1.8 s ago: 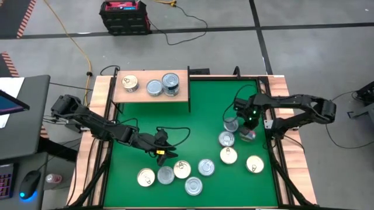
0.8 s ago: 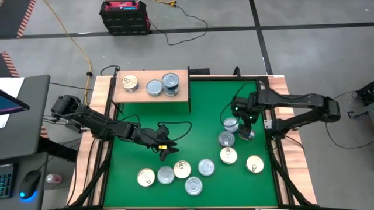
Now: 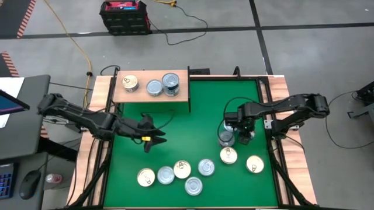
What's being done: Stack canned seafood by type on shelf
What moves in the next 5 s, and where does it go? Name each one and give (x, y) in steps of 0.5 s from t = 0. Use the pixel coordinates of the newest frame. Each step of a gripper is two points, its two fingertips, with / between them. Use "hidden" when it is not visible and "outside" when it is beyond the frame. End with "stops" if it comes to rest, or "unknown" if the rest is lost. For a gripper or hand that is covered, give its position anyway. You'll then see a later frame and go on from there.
gold-lid can with pink and blue label: (246, 135) (226, 136) (207, 138) (194, 132) (183, 125) (173, 118) (147, 95) (129, 79) stops
robot's left gripper: (165, 135)/(166, 140) (168, 132)/(170, 140) (187, 132)/(188, 143) (191, 131)/(192, 143) (191, 133)/(191, 141) (175, 122)/(177, 130) (129, 86)/(135, 92) (116, 74)/(121, 81) (121, 72)/(125, 79) (122, 72)/(125, 79) (121, 74)/(125, 86)
robot's right gripper: (247, 137)/(249, 131) (239, 137)/(241, 130) (207, 143)/(207, 135) (197, 145)/(197, 137) (196, 142)/(197, 133) (199, 123)/(202, 113) (197, 124)/(201, 114) (190, 130)/(193, 119) stops

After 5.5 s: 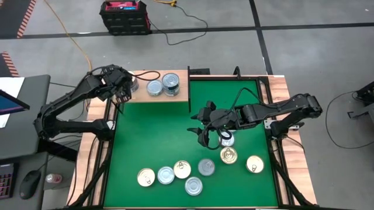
gold-lid can with pink and blue label: (146, 177) (146, 177) (146, 177) (146, 177) (149, 171) (154, 160) (159, 151) (164, 147) (169, 144) (168, 139) (165, 135)
robot's left gripper: (118, 76)/(123, 87) (126, 85)/(132, 96) (146, 142)/(147, 152) (145, 166)/(146, 175) (147, 167)/(148, 169) (147, 157)/(147, 157) (151, 148)/(151, 149) (162, 145)/(168, 153) (165, 137)/(172, 147) (165, 136)/(172, 145) (167, 136)/(171, 141)
robot's right gripper: (188, 130)/(191, 119) (195, 136)/(197, 125) (199, 136)/(201, 125) (199, 135)/(201, 125) (198, 137)/(200, 127) (196, 140)/(198, 129) (196, 139)/(198, 128) (195, 133)/(198, 122) (195, 132)/(198, 122) (195, 131)/(197, 121) (195, 129)/(197, 119)

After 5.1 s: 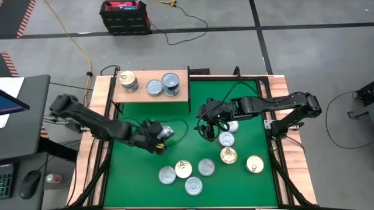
gold-lid can with pink and blue label: (165, 134) (145, 108) (125, 82) (124, 74) stops
robot's left gripper: (164, 131)/(168, 136) (132, 92)/(137, 98) (120, 75)/(124, 82) (124, 70)/(126, 77) (124, 68)/(125, 76) (123, 68)/(125, 76) (124, 69)/(127, 80) (123, 71)/(125, 82) (138, 95)/(139, 106) (152, 134)/(152, 143) (159, 145)/(161, 152)
robot's right gripper: (195, 128)/(197, 117) (190, 124)/(192, 113) (189, 124)/(191, 114) (187, 123)/(190, 113) (187, 125)/(190, 115) (187, 125)/(190, 114) (187, 124)/(190, 114) (185, 123)/(188, 113) (193, 131)/(195, 121) (194, 147)/(195, 138) (190, 164)/(192, 155)

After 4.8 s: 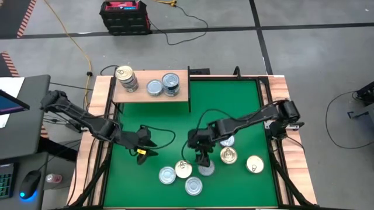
gold-lid can with pink and blue label: (183, 169) (185, 167) (187, 165) (188, 163) (193, 155) (193, 155) (194, 155) (194, 155) (194, 155) (186, 136) (161, 102)
robot's left gripper: (157, 146)/(158, 154) (164, 149)/(167, 156) (159, 150)/(162, 157) (155, 148)/(158, 155) (155, 149)/(158, 156) (160, 140)/(164, 149) (179, 139)/(181, 151) (192, 147)/(191, 160) (192, 149)/(192, 158) (188, 139)/(188, 147) (155, 92)/(159, 101)
robot's right gripper: (195, 162)/(196, 152) (188, 164)/(189, 156) (187, 162)/(188, 158) (192, 154)/(192, 151) (197, 140)/(197, 138) (199, 159)/(199, 149) (204, 158)/(206, 147) (217, 143)/(221, 133) (217, 140)/(222, 130) (219, 132)/(225, 122) (213, 124)/(219, 115)

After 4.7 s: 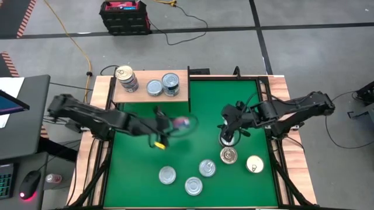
gold-lid can with pink and blue label: (181, 123) (148, 88) (126, 72) (122, 70) (124, 68) (123, 66) (123, 67) (124, 69) stops
robot's left gripper: (177, 120)/(179, 128) (142, 81)/(147, 89) (120, 71)/(125, 79) (118, 70)/(122, 78) (122, 67)/(124, 75) (120, 63)/(122, 71) (123, 67)/(125, 75) (122, 67)/(124, 76) (122, 70)/(124, 81) (121, 70)/(123, 81) (127, 76)/(131, 88)
robot's right gripper: (218, 127)/(223, 117) (212, 124)/(218, 115) (211, 125)/(216, 116) (206, 122)/(212, 113) (204, 122)/(210, 114) stops

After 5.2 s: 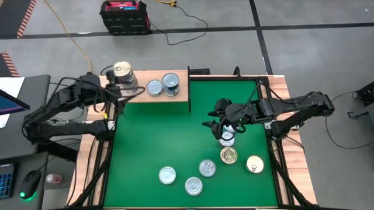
silver can with pink label: (226, 139) (226, 139) (226, 139) (226, 139) (226, 139) (226, 139) (228, 139) (233, 138) (235, 138) hidden hidden
robot's left gripper: (134, 84)/(137, 96) (152, 111)/(152, 122) (160, 142)/(158, 151) (164, 138)/(165, 144) (165, 146)/(166, 151) (167, 146)/(168, 152) (167, 146)/(168, 151) (167, 146)/(168, 151) (167, 146)/(169, 151) (168, 137)/(171, 142) (168, 137)/(171, 145)
robot's right gripper: (203, 124)/(208, 115) (200, 121)/(205, 113) (208, 134)/(213, 125) (228, 125)/(234, 117) (232, 137)/(237, 128) (229, 139)/(236, 135) (231, 142)/(235, 140) (239, 139)/(239, 139) (242, 133)/(243, 133) (234, 137)/(240, 134) (232, 141)/(242, 135)

